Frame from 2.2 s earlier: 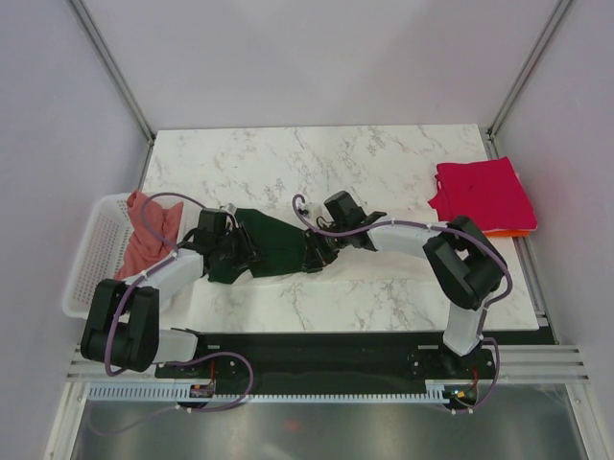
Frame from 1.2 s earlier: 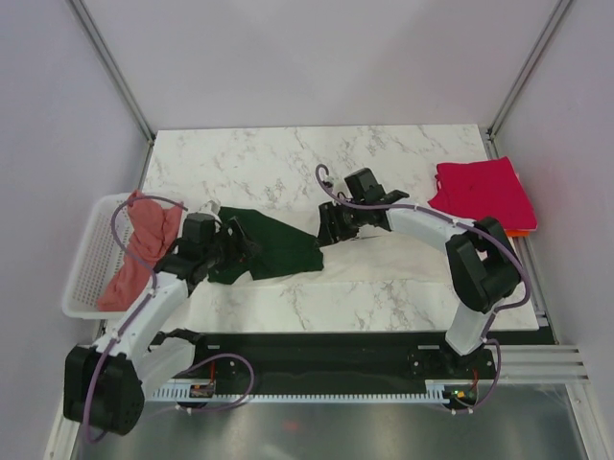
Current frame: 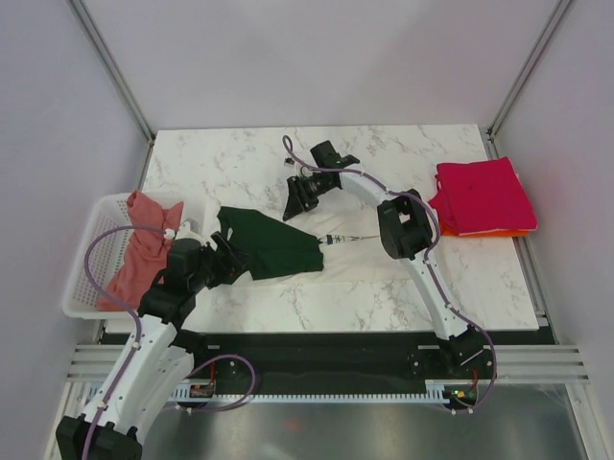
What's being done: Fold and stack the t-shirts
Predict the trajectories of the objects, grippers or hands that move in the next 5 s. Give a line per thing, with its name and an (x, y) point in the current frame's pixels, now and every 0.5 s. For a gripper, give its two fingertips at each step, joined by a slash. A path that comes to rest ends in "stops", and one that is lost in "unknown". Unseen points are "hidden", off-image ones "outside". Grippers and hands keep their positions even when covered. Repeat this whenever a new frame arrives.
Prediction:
cream and green t-shirt: (324, 247) (328, 213) (358, 194) (358, 194) (358, 194) (358, 194) (357, 194) (348, 200) (332, 216) stops
robot's left gripper: (229, 267)/(248, 254) (229, 268)/(248, 254) (229, 269)/(249, 256) (235, 266)/(253, 254) (245, 263)/(263, 254) (244, 263)/(264, 258) (243, 264)/(264, 259) (243, 264)/(264, 259) (248, 268)/(268, 263) (278, 292)/(296, 286) (303, 297)/(308, 296)
robot's right gripper: (285, 219)/(289, 218) (317, 176)/(317, 176) (360, 135)/(375, 146) (355, 179)/(378, 176) (380, 244)/(400, 240) (383, 255)/(401, 251) (384, 263)/(400, 259) (353, 276)/(353, 276) (285, 259)/(306, 254) (344, 274)/(359, 270) (355, 288)/(355, 288)

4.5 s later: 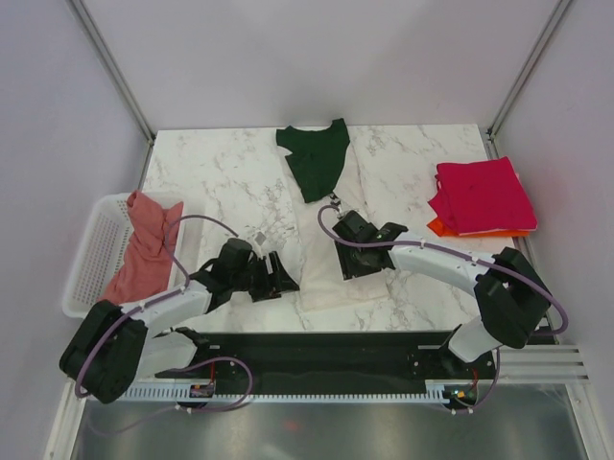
cream and green t-shirt: (332, 216) (331, 221) (330, 226) (328, 232) (326, 236) (327, 234) (332, 221) stops
robot's left gripper: (281, 293)/(298, 287) (304, 298)/(308, 296) (310, 307)/(310, 307) (298, 317)/(298, 317) (283, 322)/(295, 319) (271, 301)/(281, 297) (270, 292)/(283, 287) (260, 283)/(281, 275) (262, 276)/(280, 271) (271, 284)/(287, 280) (285, 297)/(295, 294)
robot's right gripper: (345, 276)/(360, 272) (354, 289)/(354, 289) (344, 303)/(358, 296) (345, 233)/(360, 233) (348, 187)/(362, 192) (349, 168)/(353, 171) (362, 159)/(362, 159) (371, 145)/(388, 158) (389, 157)/(412, 169) (378, 271)/(395, 276) (367, 293)/(378, 296)

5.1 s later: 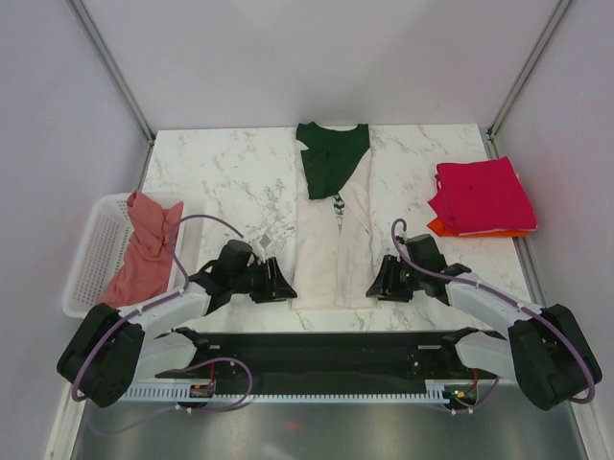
cream and green t-shirt: (334, 217) (334, 217) (334, 217) (334, 215) (334, 199) (334, 184) (334, 178) stops
robot's left gripper: (286, 297)/(296, 294) (285, 298)/(297, 295) (289, 300)/(296, 298) (297, 298)/(297, 298) (304, 231)/(304, 231) (297, 180)/(297, 180) (303, 168)/(304, 167) (285, 181)/(300, 165) (284, 217)/(299, 206) (289, 223)/(305, 217) (294, 230)/(306, 226)
robot's right gripper: (367, 294)/(377, 297) (365, 301)/(365, 301) (365, 302)/(365, 302) (366, 299)/(366, 299) (368, 229)/(368, 229) (363, 186)/(363, 186) (365, 168)/(365, 168) (363, 168)/(383, 179) (372, 211)/(383, 217) (370, 219)/(379, 223) (367, 222)/(374, 225)

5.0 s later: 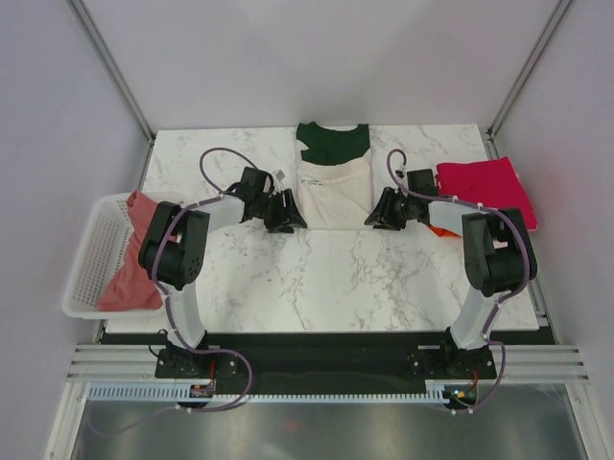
cream and green t-shirt: (334, 177) (334, 177) (333, 180) (331, 201) (329, 223) (330, 243) (331, 240) (331, 235) (329, 228) (322, 219) (319, 217)
robot's left gripper: (294, 230)/(306, 226) (303, 224)/(305, 224) (299, 227)/(299, 227) (297, 243)/(297, 243) (293, 269)/(293, 269) (290, 282)/(290, 282) (291, 279)/(291, 279) (295, 251)/(295, 251) (287, 225)/(287, 225) (281, 195)/(281, 195) (265, 201)/(281, 186)
robot's right gripper: (367, 222)/(374, 225) (368, 222)/(368, 222) (375, 220)/(375, 220) (380, 241)/(380, 241) (384, 258)/(384, 258) (390, 267)/(390, 267) (393, 257)/(393, 257) (394, 231)/(394, 231) (381, 202)/(381, 202) (356, 173)/(360, 175) (348, 173)/(367, 182)

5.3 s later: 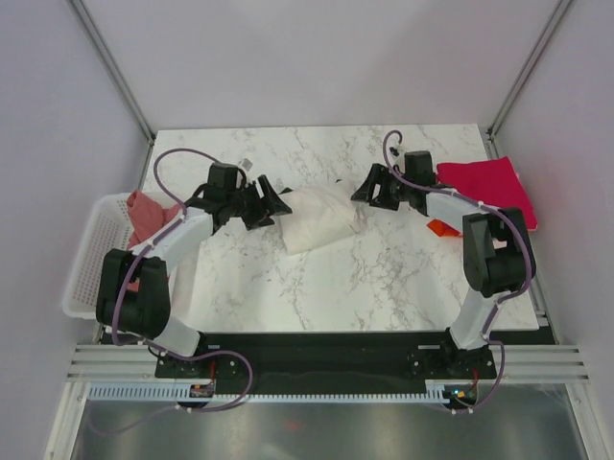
robot's left gripper: (273, 220)/(290, 210) (280, 239)/(294, 231) (285, 244)/(293, 240) (285, 242)/(285, 242) (281, 246)/(281, 246) (277, 233)/(277, 233) (277, 225)/(277, 225) (276, 228)/(276, 228) (272, 236)/(272, 236) (257, 222)/(270, 215) (290, 221)/(297, 216)
robot's right gripper: (353, 198)/(370, 203) (353, 212)/(368, 215) (350, 222)/(357, 223) (361, 221)/(361, 221) (359, 228)/(368, 229) (346, 240)/(366, 235) (339, 240)/(353, 234) (352, 241)/(352, 241) (361, 248)/(377, 244) (346, 222)/(358, 220) (324, 224)/(324, 224)

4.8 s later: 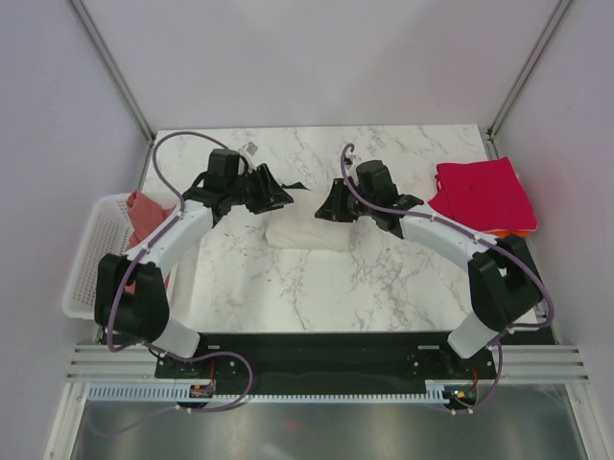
folded red t-shirt: (483, 195) (483, 195) (483, 195) (483, 195) (483, 195) (483, 195) (483, 195) (485, 195) (477, 197) (450, 200) (440, 198)
folded orange t-shirt: (481, 203) (481, 203) (481, 203) (481, 203) (481, 203) (481, 203) (481, 203) (483, 203) (474, 205) (446, 207) (436, 206)
robot's left gripper: (283, 204)/(292, 200) (292, 234)/(297, 230) (285, 205)/(295, 199) (288, 213)/(296, 207) (260, 206)/(280, 195) (253, 234)/(273, 223) (253, 225)/(273, 215) (253, 225)/(273, 215) (253, 225)/(273, 215) (252, 226)/(272, 216) (247, 226)/(270, 214)
robot's right gripper: (317, 214)/(319, 214) (338, 232)/(339, 233) (342, 203)/(345, 205) (346, 207)/(349, 210) (376, 191)/(391, 195) (405, 200)/(423, 198) (425, 215)/(439, 209) (448, 216)/(455, 214) (442, 217)/(442, 217) (394, 213)/(399, 212) (358, 195)/(376, 191)

